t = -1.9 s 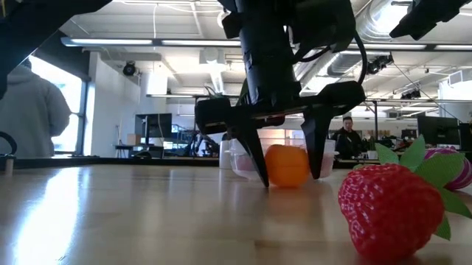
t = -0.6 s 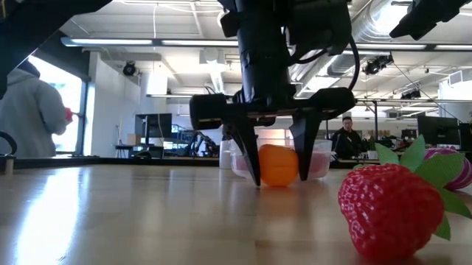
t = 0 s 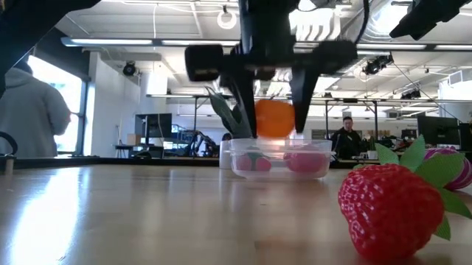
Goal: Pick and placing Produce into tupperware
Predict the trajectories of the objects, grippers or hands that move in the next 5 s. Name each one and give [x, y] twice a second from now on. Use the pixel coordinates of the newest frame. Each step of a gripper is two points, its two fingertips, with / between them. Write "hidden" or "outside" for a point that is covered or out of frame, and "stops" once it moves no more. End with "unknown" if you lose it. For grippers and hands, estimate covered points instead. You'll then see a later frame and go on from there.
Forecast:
orange fruit: [274, 119] [275, 139] [275, 156] [272, 156] stops
robot's left gripper: [259, 141]/[295, 137] [261, 116]/[288, 112] [256, 145]/[284, 141] [257, 134]/[281, 131] [224, 77]/[251, 70] [188, 62]/[218, 56] [142, 31]/[164, 13] [206, 2]/outside outside [320, 129]/[402, 78] [331, 173]/[422, 143]

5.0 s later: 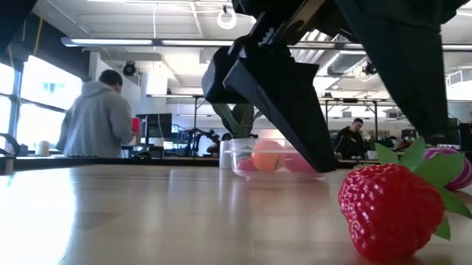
red strawberry with green leaves: [398, 205] [369, 202] [352, 201] [343, 202] [335, 202] [330, 192] [321, 138] [306, 68] [282, 106] [274, 130] [271, 148]
robot's left gripper: [331, 173]/[422, 143] [336, 209]/[437, 195] [335, 240]/[445, 242] [299, 244]/[389, 250] [302, 245]/[359, 251] [307, 245]/[362, 251] [307, 153]/[351, 133] [303, 76]/[319, 64] [278, 112]/[289, 107] [275, 140]/[286, 137] [267, 156]/[277, 155]

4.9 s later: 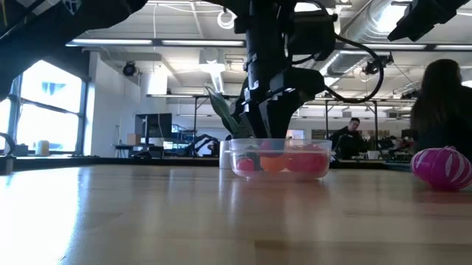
red strawberry with green leaves: [271, 147] [268, 151] [265, 153] [262, 154] [262, 163] [264, 164] stops
robot's left gripper: [267, 154]/[277, 153] [264, 160]/[274, 160] [264, 161]/[274, 160] [258, 160]/[267, 160] [257, 160]/[269, 160] [253, 160]/[272, 159] [269, 109]/[288, 101] [270, 29]/[285, 22] [316, 50]/[329, 29] [222, 62]/[227, 48] [173, 79]/[172, 64]

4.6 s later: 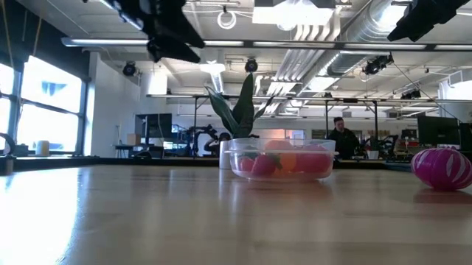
robot's left gripper: [204, 61]/[208, 48] [172, 77]/[169, 60] [151, 62]/[146, 48] [149, 57]/[146, 51] stops
robot's right gripper: [390, 40]/[390, 40] [390, 40]/[390, 40] [390, 40]/[390, 40] [390, 40]/[390, 40] [390, 40]/[390, 40] [388, 42]/[388, 42] [380, 32]/[380, 32] outside [388, 54]/[387, 64] [433, 97]/[432, 107] [448, 141]/[442, 148]

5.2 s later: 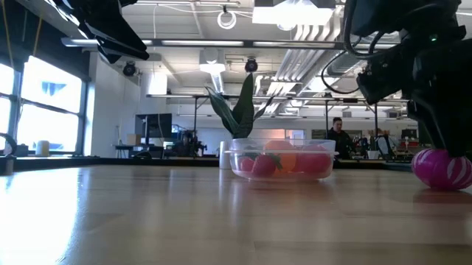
robot's right gripper: [453, 156]/[445, 161] [447, 165]/[439, 168] [450, 153]/[438, 157] [438, 156]/[429, 157] [438, 156]/[429, 157] [438, 155]/[430, 156] [437, 155]/[431, 156] [432, 155]/[429, 157] [432, 157]/[429, 159] [435, 163]/[431, 164] [444, 175]/[439, 176]

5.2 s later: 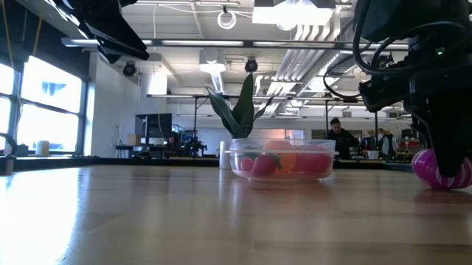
purple striped onion: [442, 169] [442, 169] [442, 169] [442, 169] [443, 168] [443, 167] [439, 160] [431, 145] [385, 129] [315, 114] [271, 115]
robot's right gripper: [445, 175]/[440, 176] [449, 176]/[445, 176] [446, 182]/[441, 180] [446, 182]/[441, 180] [445, 182]/[440, 180] [441, 181]/[438, 180] [441, 181]/[438, 180] [440, 170]/[437, 172] [389, 125]/[391, 138] [293, 87]/[298, 97] [261, 124]/[266, 128]

